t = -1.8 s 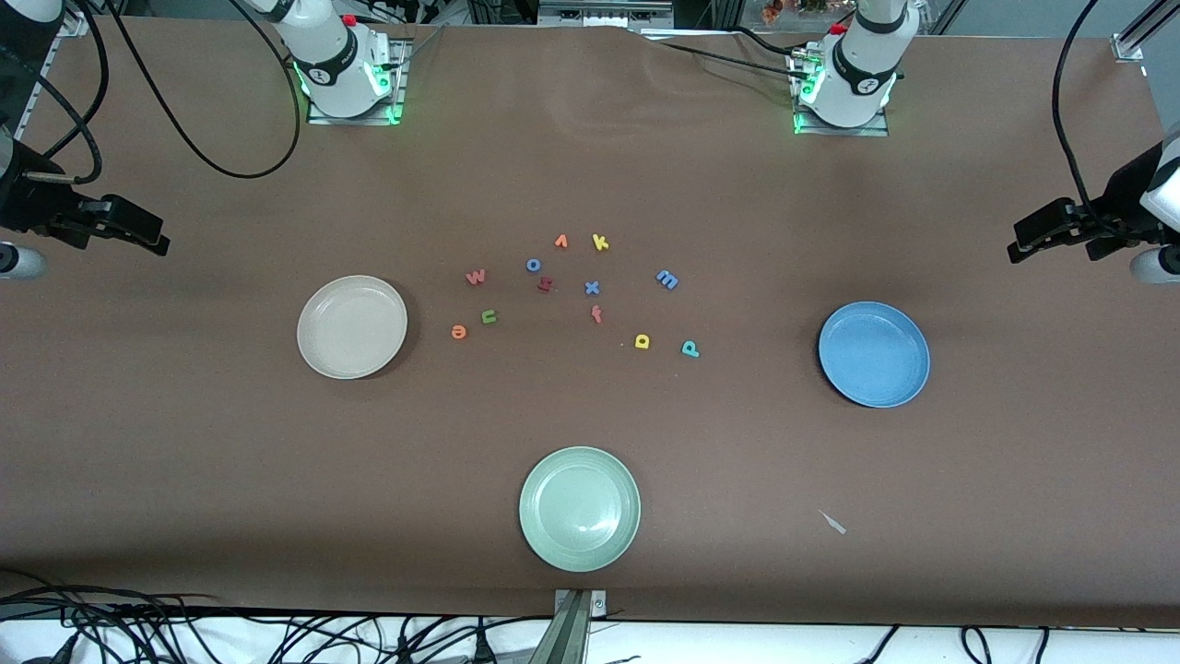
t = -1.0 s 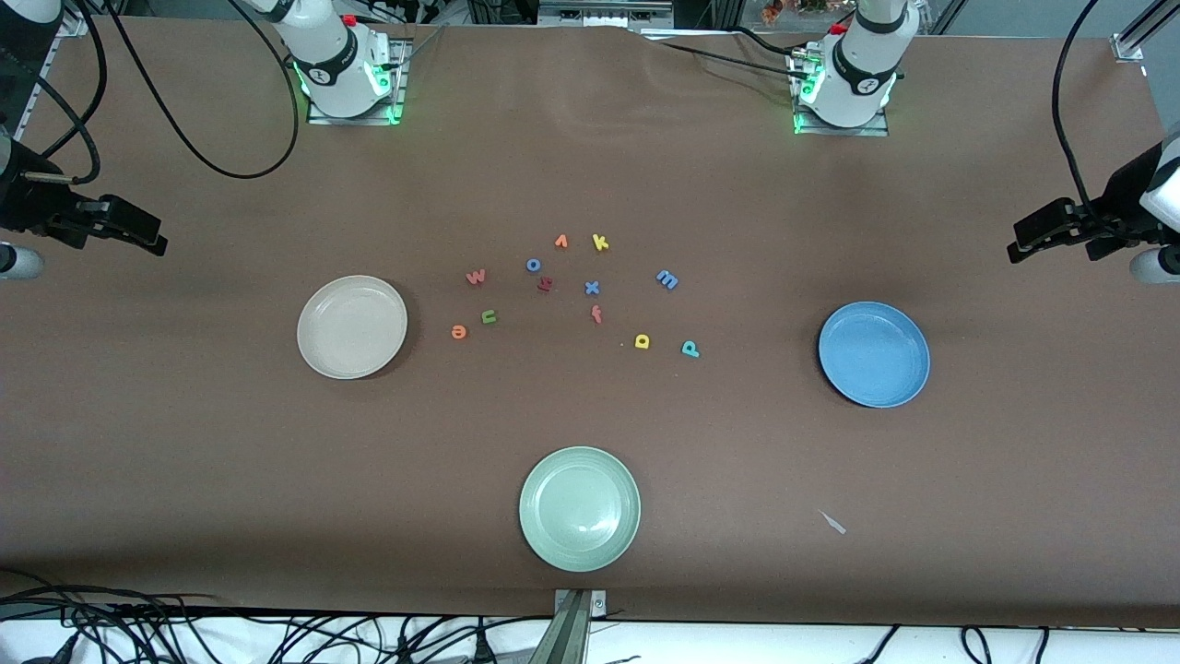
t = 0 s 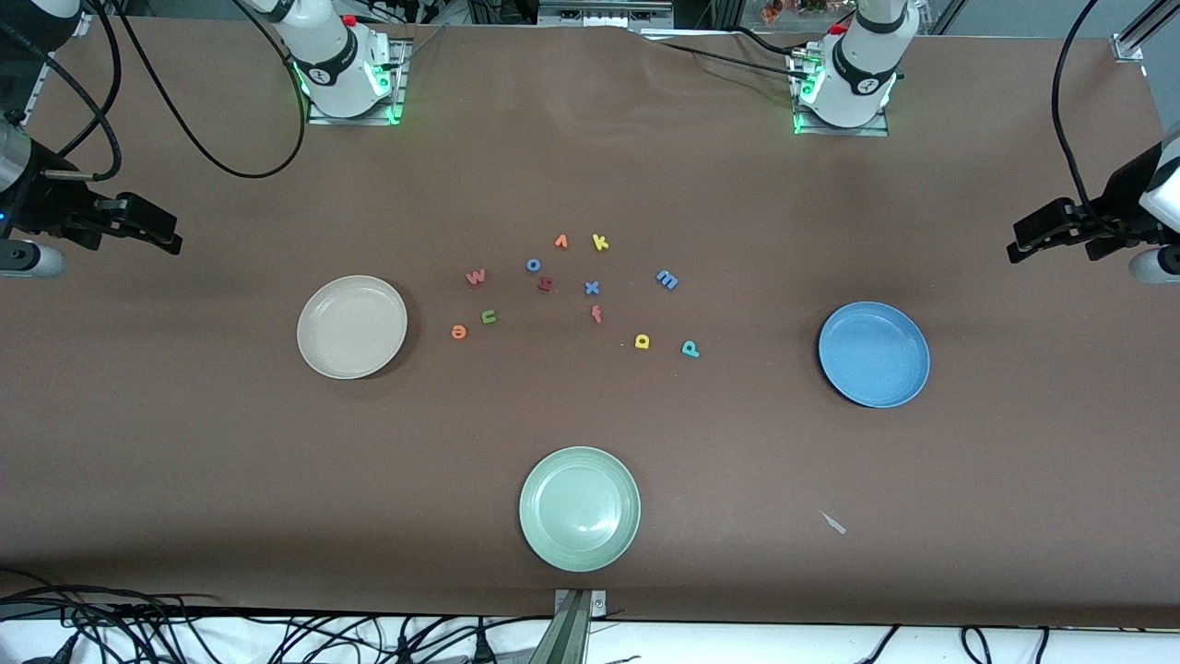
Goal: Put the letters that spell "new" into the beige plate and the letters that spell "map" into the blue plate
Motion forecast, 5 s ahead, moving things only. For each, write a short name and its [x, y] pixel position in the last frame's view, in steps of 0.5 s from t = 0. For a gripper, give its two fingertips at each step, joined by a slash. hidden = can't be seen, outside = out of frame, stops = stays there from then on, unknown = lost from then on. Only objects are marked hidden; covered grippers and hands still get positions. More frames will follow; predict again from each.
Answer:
robot's left gripper: [1010, 258]/[1083, 256] [1007, 257]/[1079, 256] [1006, 257]/[1079, 256] [1006, 257]/[1079, 256] [1006, 257]/[1079, 256] [1006, 257]/[1079, 256] [1006, 257]/[1079, 256] [1005, 257]/[1078, 256] [998, 262]/[1069, 261] [976, 274]/[1044, 273] [838, 302]/[900, 291]
robot's right gripper: [102, 243]/[175, 247] [102, 243]/[175, 247] [102, 243]/[176, 247] [102, 243]/[176, 247] [102, 243]/[176, 247] [106, 243]/[179, 246] [107, 243]/[179, 246] [104, 248]/[177, 252] [103, 249]/[176, 252] [102, 253]/[174, 257] [135, 272]/[204, 275]

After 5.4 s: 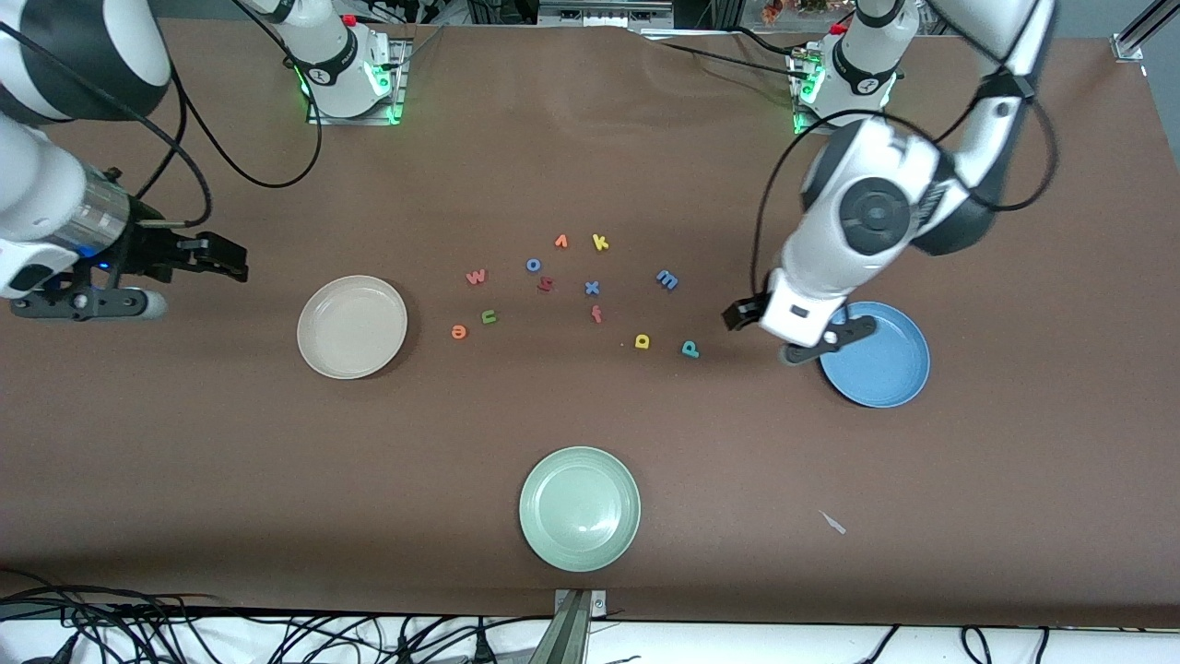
orange letter e: [459, 332] [459, 332] [459, 332] [459, 332] [459, 332] [459, 332] [459, 332] [428, 333] [378, 335] [380, 338] hidden
blue letter m: [667, 280] hidden hidden hidden hidden hidden hidden hidden hidden hidden [863, 360]
robot's left gripper: [736, 323]/[789, 304] [671, 318]/[713, 294] [654, 301]/[689, 272] [654, 301]/[677, 278] [653, 297]/[669, 280] [652, 293]/[664, 280] [660, 288]/[669, 279] [713, 307]/[726, 301] [803, 327]/[819, 325] [868, 352]/[883, 352] [838, 362]/[876, 359]
robot's right gripper: [171, 275]/[240, 274] [251, 307]/[313, 305] [359, 308]/[413, 313] [415, 316]/[461, 322] [428, 326]/[472, 330] [435, 331]/[473, 334] [442, 333]/[470, 334] [451, 336]/[465, 337] [376, 340]/[392, 339] [349, 326]/[387, 324] [425, 312]/[464, 315]

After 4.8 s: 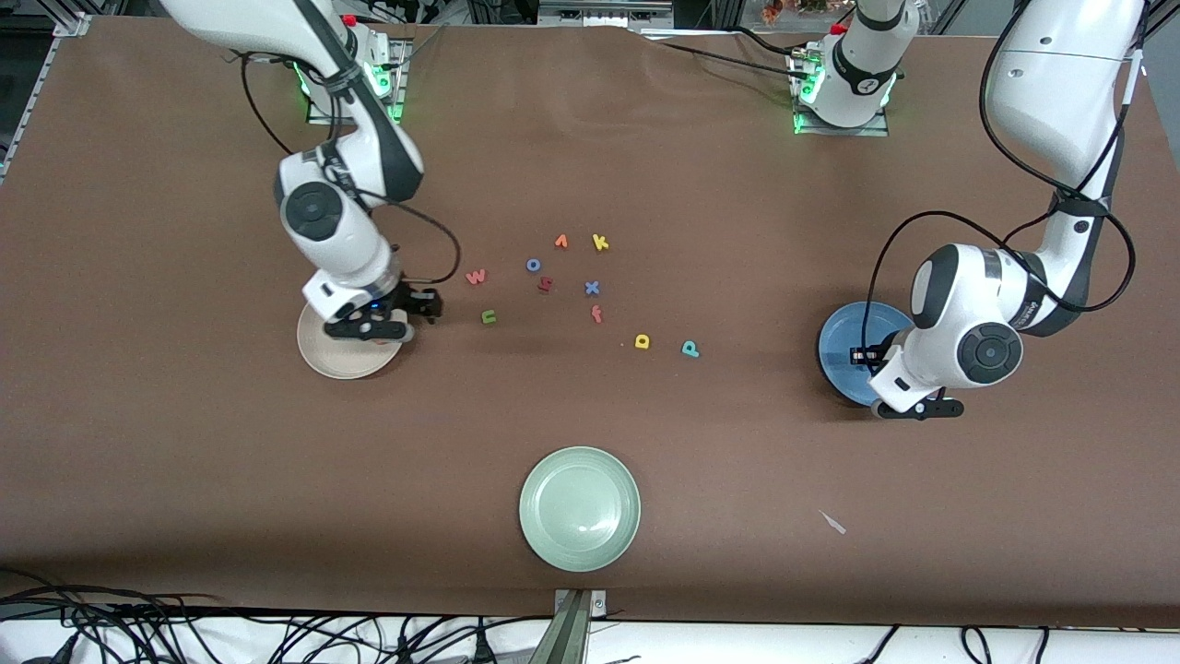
green letter n: [489, 315] [489, 315] [489, 315] [489, 315] hidden hidden hidden hidden [361, 308] stops
robot's left gripper: [856, 358]/[881, 357] [769, 360]/[818, 350] [697, 354]/[736, 327] [673, 355]/[700, 318] [673, 357]/[692, 324] [678, 358]/[692, 330] [679, 355]/[688, 337] [680, 354]/[686, 342] [696, 358]/[704, 346] [735, 348]/[748, 340] [810, 347]/[826, 344]
robot's right gripper: [390, 317]/[430, 319] [461, 313]/[498, 318] [469, 316]/[503, 322] [474, 318]/[499, 322] [459, 325]/[475, 326] [366, 329]/[383, 328] [334, 307]/[364, 305] [377, 293]/[412, 295] [439, 276]/[471, 284] [457, 274]/[486, 284] [461, 274]/[486, 282]

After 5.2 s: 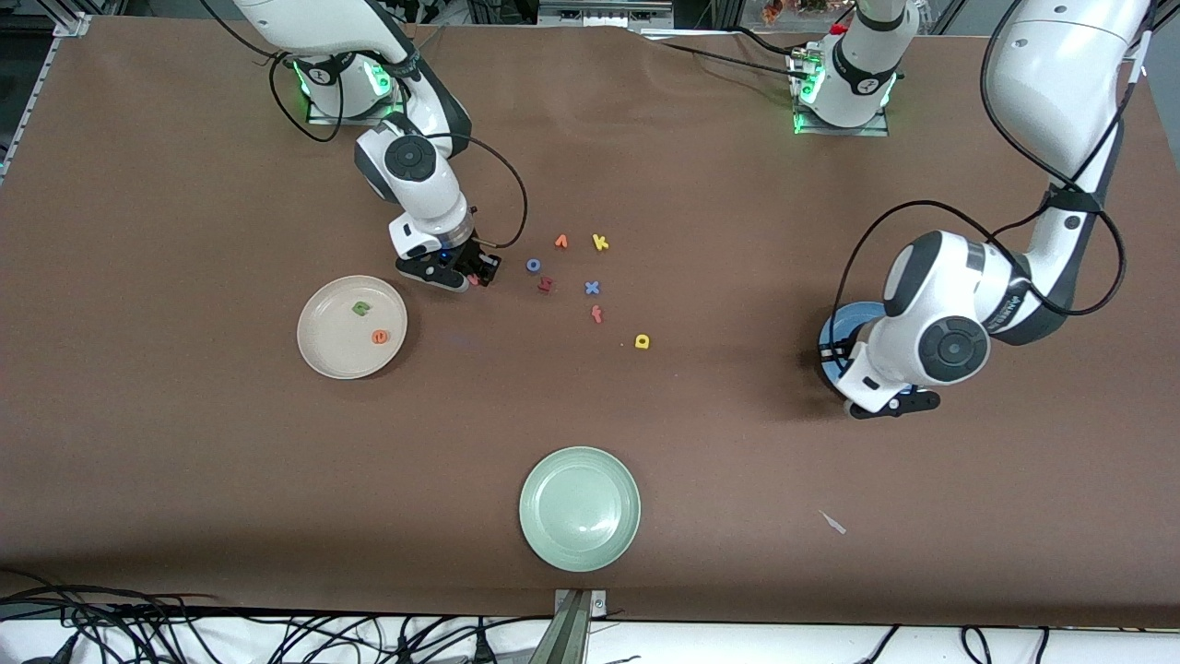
pink letter w: [476, 277] [399, 287] [340, 301] [326, 315] stops
robot's left gripper: [831, 350]/[848, 347] [845, 346]/[868, 347] [805, 348]/[856, 346] [707, 356]/[757, 347] [635, 347]/[681, 336] [624, 338]/[665, 329] [621, 345]/[655, 337] [625, 341]/[646, 337] [630, 342]/[644, 338] stops
robot's right gripper: [466, 276]/[485, 282] [428, 280]/[448, 284] [313, 300]/[336, 300] [270, 301]/[326, 305] [212, 286]/[279, 281] [142, 261]/[213, 255] [136, 253]/[207, 248] [129, 254]/[201, 248] [111, 254]/[186, 249] stops

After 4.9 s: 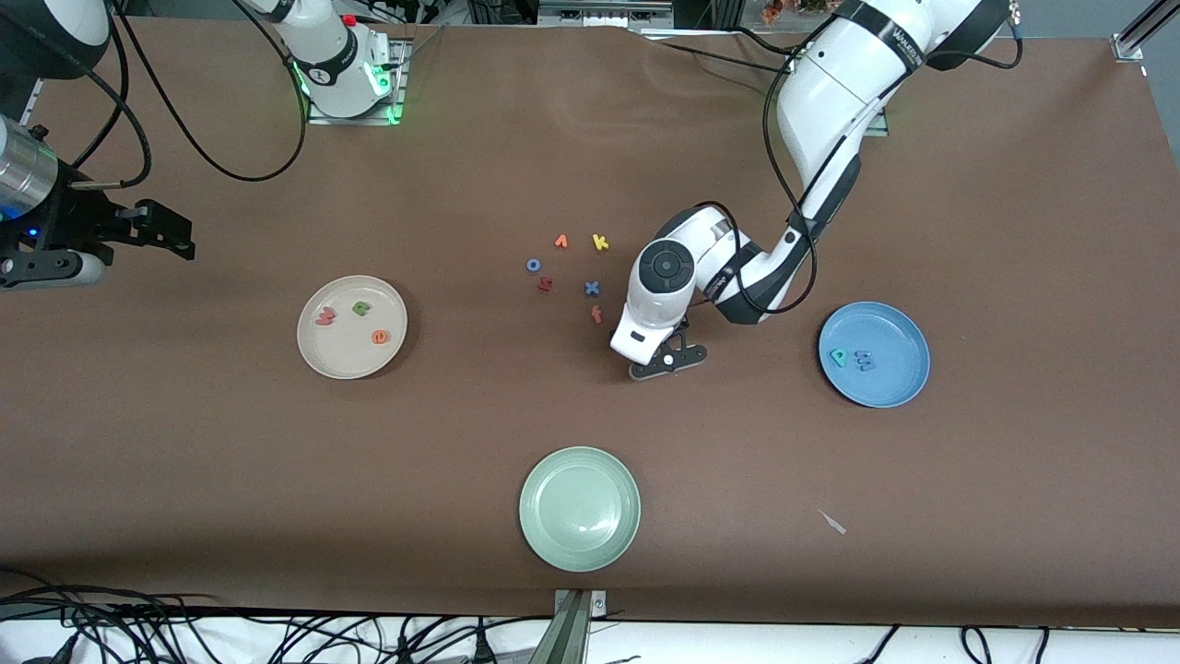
robot's left gripper: [633, 345]/[648, 342] [639, 349]/[652, 346] [674, 352]/[688, 348] [759, 355]/[774, 353] [834, 360]/[849, 359] [860, 356]/[889, 355] [898, 343]/[955, 337] [946, 322]/[1006, 309] [1020, 273]/[1088, 259] [1023, 231]/[1099, 222] [1013, 241]/[1086, 232]

